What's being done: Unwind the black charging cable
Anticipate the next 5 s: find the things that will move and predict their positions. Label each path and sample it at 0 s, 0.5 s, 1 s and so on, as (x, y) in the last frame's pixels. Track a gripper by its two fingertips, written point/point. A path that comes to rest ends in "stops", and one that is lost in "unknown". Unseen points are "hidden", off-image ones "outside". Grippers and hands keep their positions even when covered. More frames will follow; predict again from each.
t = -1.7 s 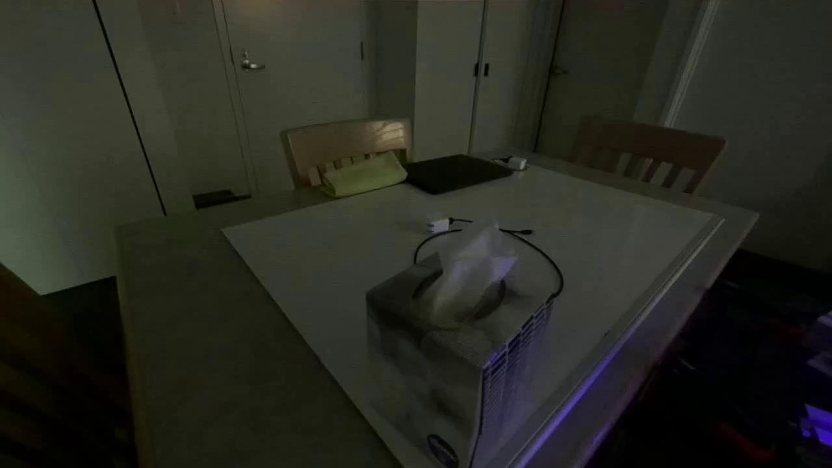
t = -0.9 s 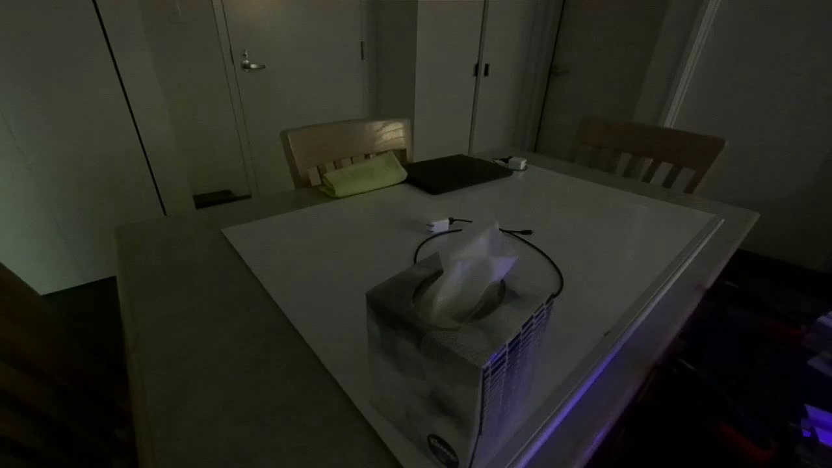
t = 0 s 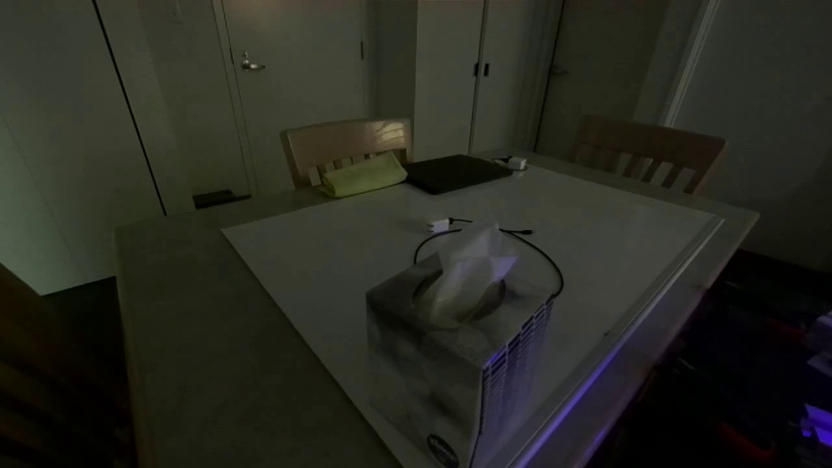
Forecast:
gripper: outside (501, 6)/(504, 7) (461, 73)/(479, 77) (443, 133)/(470, 137) (441, 148)/(468, 152) (442, 182)/(470, 186) (433, 192)/(458, 198) (428, 191)/(455, 198) (410, 189)/(438, 200) (418, 206)/(445, 218) (430, 221)/(456, 234)

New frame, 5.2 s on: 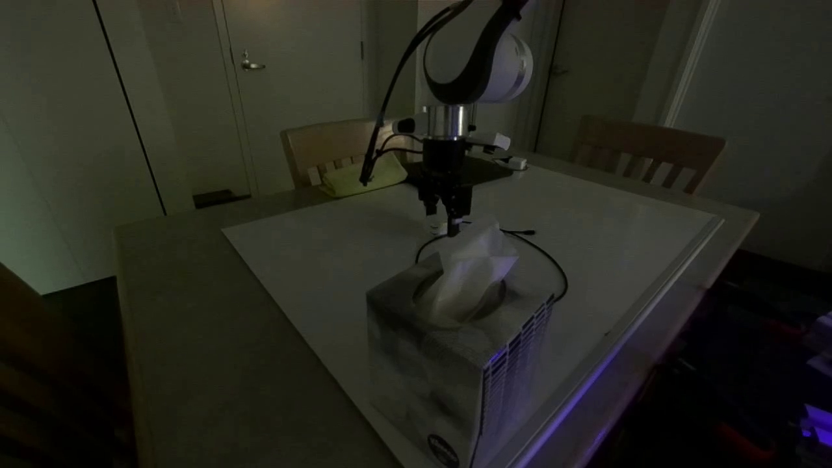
black charging cable with white adapter: (486, 257) (490, 260) (494, 258) (500, 256) (503, 257) (513, 262) (515, 264) (516, 262) (517, 261) (517, 257) (516, 252)
gripper: (431, 224)/(453, 236) (434, 227)/(448, 235) (440, 221)/(450, 229) (460, 208)/(465, 215) (466, 209)/(469, 216) (501, 210)/(495, 217) (506, 212)/(499, 218) (513, 211)/(504, 218) (542, 206)/(527, 212) (562, 204)/(541, 206) (577, 202)/(556, 201)

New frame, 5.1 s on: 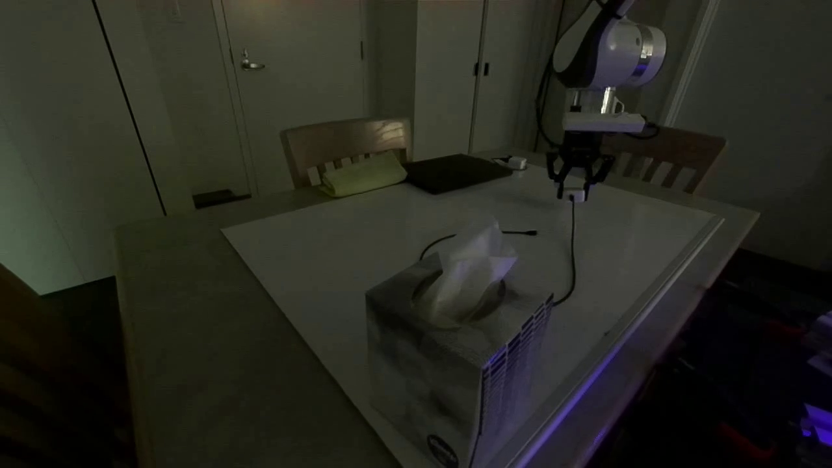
black charging cable with white adapter: (516, 251) (527, 240) (533, 237) (535, 246) stops
gripper: (583, 199)/(562, 199) (604, 179)/(586, 181) (615, 177)/(598, 177) (620, 201)/(600, 201) (620, 200)/(599, 198) (627, 204)/(606, 200) (629, 205)/(607, 201) (636, 209)/(603, 203) (645, 195)/(603, 189) (631, 169)/(588, 165) (601, 172)/(564, 171)

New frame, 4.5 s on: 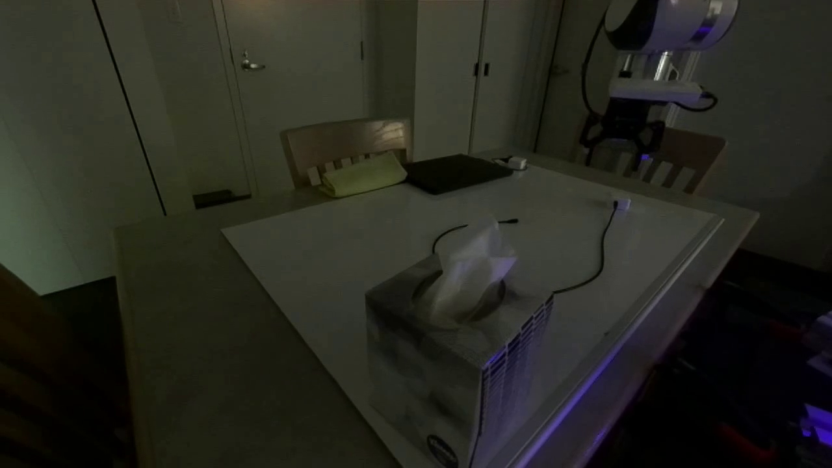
gripper: (633, 170)/(590, 166) (603, 171)/(565, 169) (591, 205)/(562, 208) (592, 206)/(562, 210) (591, 206)/(564, 212) (568, 197)/(557, 212) (530, 182)/(527, 198) (538, 182)/(534, 192) (539, 183)/(535, 192) (549, 191)/(545, 200) (530, 211)/(534, 222)

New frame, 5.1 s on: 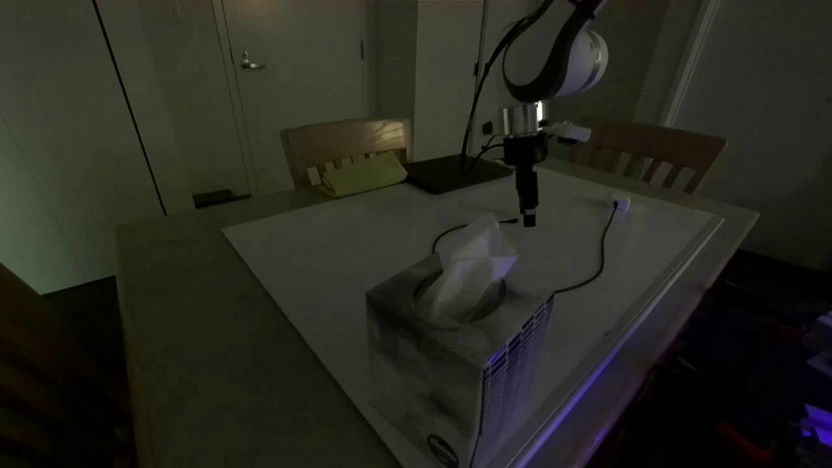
black charging cable with white adapter: (532, 247) (532, 247) (532, 247) (532, 247) (529, 248) (523, 251) (521, 252) (517, 255) (512, 257) (509, 258) (499, 261)
gripper: (524, 214)/(530, 226) (517, 218)/(528, 233) (507, 218)/(517, 233) (505, 220)/(509, 227) (500, 225)/(501, 226) (485, 225)/(485, 226) (480, 226)/(481, 227) (458, 227)/(460, 228) (436, 225)/(437, 226) (431, 225)/(433, 226) (379, 219)/(381, 220)

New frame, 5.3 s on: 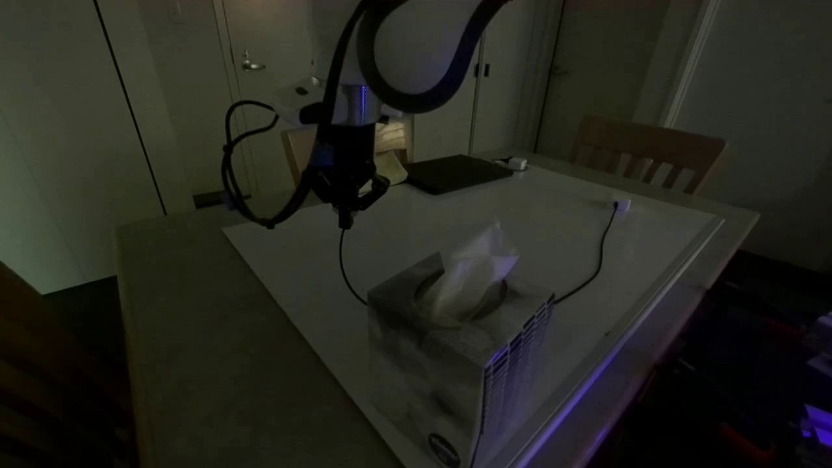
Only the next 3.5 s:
black charging cable with white adapter: (489, 264) (482, 266) (472, 273) (462, 282) (457, 287) (452, 291) stops
gripper: (343, 225)/(346, 226) (321, 231)/(324, 232) (294, 250)/(298, 250) (270, 273)/(274, 273) (255, 290)/(259, 290) (241, 305)/(245, 304) (232, 313)/(236, 312) (227, 301)/(266, 291)

